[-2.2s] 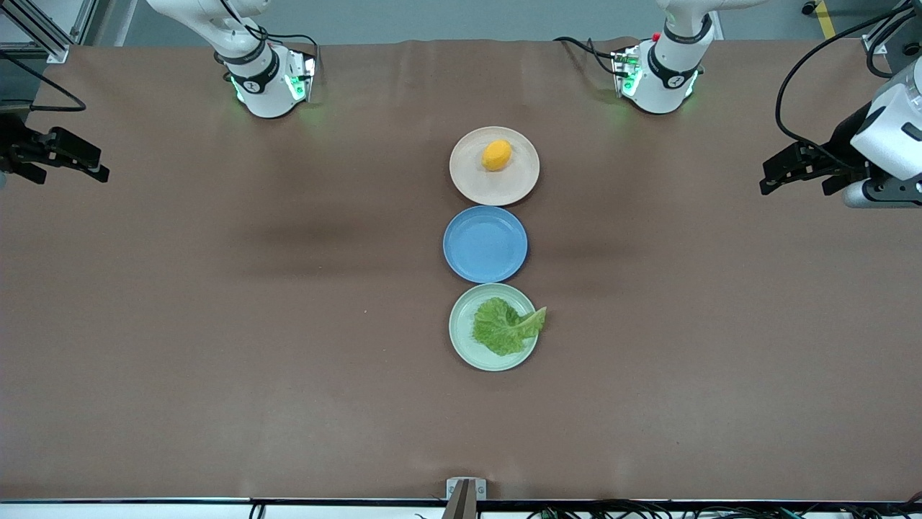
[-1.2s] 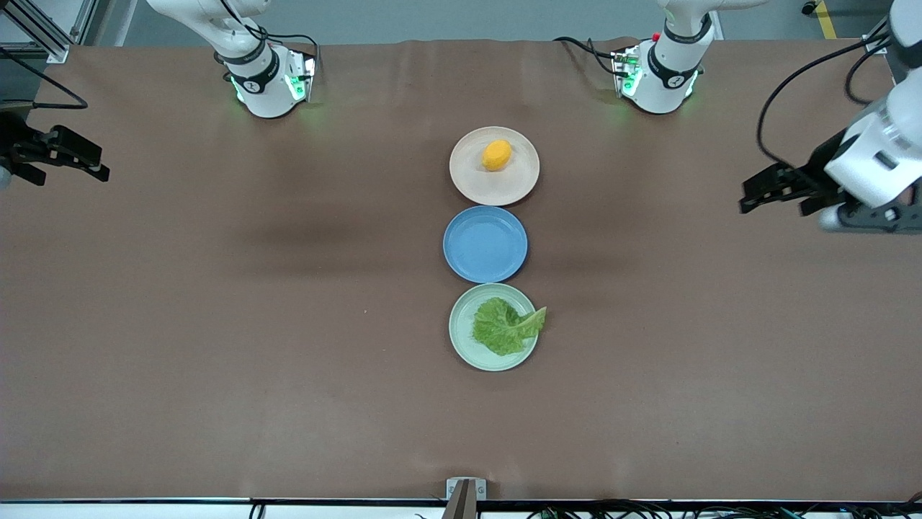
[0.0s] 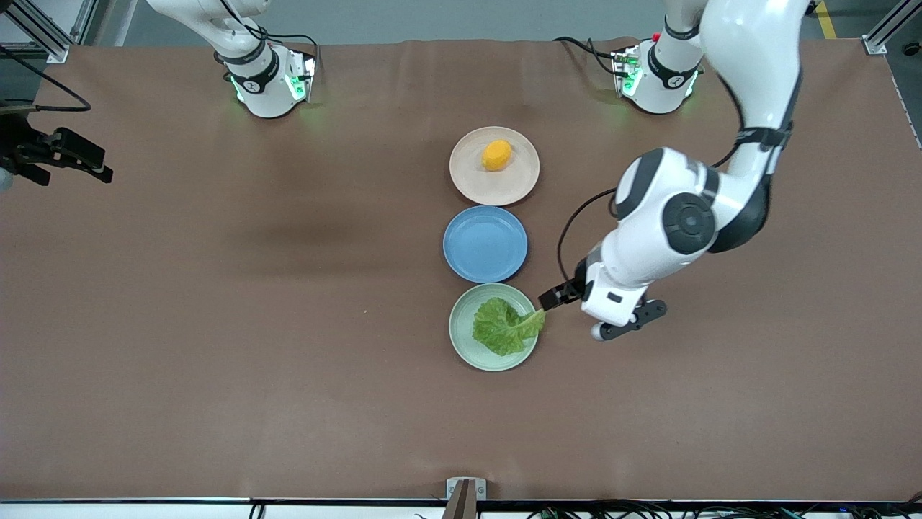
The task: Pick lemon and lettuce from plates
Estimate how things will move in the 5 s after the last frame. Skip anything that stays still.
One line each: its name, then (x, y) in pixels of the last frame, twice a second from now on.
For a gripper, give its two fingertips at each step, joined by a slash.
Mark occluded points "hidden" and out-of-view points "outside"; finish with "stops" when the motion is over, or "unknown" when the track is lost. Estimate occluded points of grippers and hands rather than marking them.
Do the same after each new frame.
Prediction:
green lettuce leaf: (506, 326) (506, 326) (504, 327) (503, 329) (503, 330) (503, 331) (503, 333) (536, 335) (587, 336) (656, 298) (667, 287)
robot's left gripper: (545, 305)/(584, 289) (495, 323)/(524, 298) (489, 319)/(519, 297) (487, 321)/(517, 301) (486, 319)/(509, 304) (492, 316)/(503, 309) (494, 316)/(496, 315) (495, 322)/(496, 321) (571, 318)/(573, 316) (648, 279)/(650, 278) (650, 271)/(652, 270)
robot's right gripper: (51, 180)/(109, 178) (58, 181)/(115, 178) (60, 181)/(117, 177) (60, 180)/(117, 177) (49, 179)/(107, 176) (72, 203)/(126, 201) (136, 222)/(187, 227) (265, 187)/(311, 205) (387, 153)/(427, 172) (433, 130)/(469, 146) (462, 130)/(494, 146)

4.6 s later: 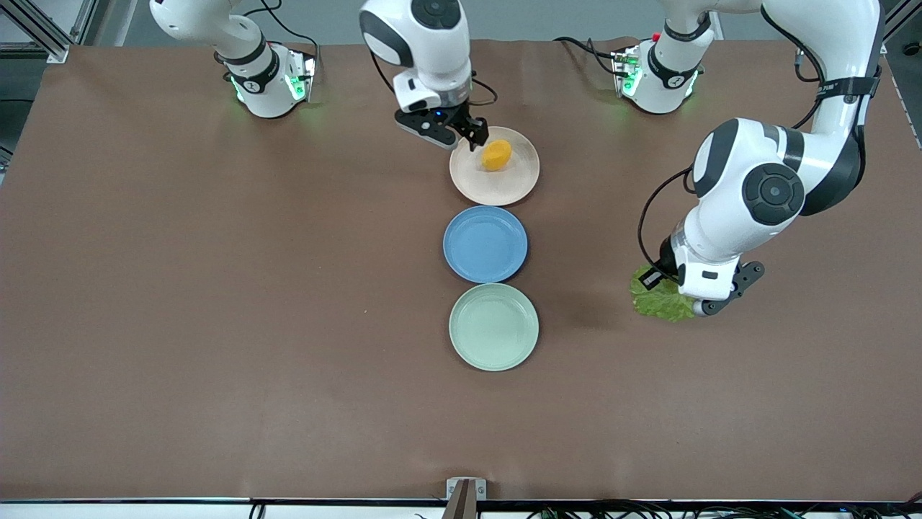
yellow lemon: (497, 154) (497, 154) (497, 154) (495, 155) (492, 156) (476, 177) (429, 220) (338, 266) (279, 275) (264, 275) (266, 278)
robot's left gripper: (650, 278)/(652, 277) (651, 270)/(653, 269) (658, 265)/(659, 264) (651, 268)/(653, 267) (653, 272)/(668, 265) (671, 261)/(708, 252) (726, 238)/(772, 231) (779, 194)/(834, 186) (792, 190)/(850, 184) stops
robot's right gripper: (436, 131)/(472, 147) (465, 128)/(496, 144) (473, 138)/(502, 155) (478, 146)/(506, 163) (482, 148)/(503, 162) (482, 158)/(501, 170) (427, 215)/(451, 224) (323, 269)/(349, 274) (265, 273)/(290, 270) (254, 272)/(278, 267) (257, 274)/(280, 268)

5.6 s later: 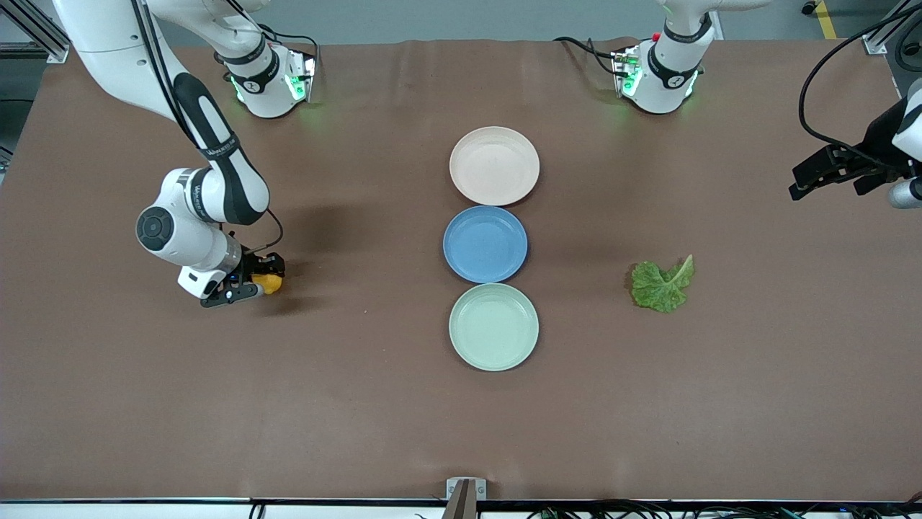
robot's right gripper: (256, 279)/(279, 273) (250, 281)/(274, 276) (236, 282)/(271, 274) (172, 272)/(213, 266) (109, 234)/(159, 232) (74, 231)/(127, 232) (68, 226)/(122, 226) (61, 199)/(115, 199) (52, 173)/(107, 173) (64, 178)/(119, 177) (64, 180)/(120, 178)

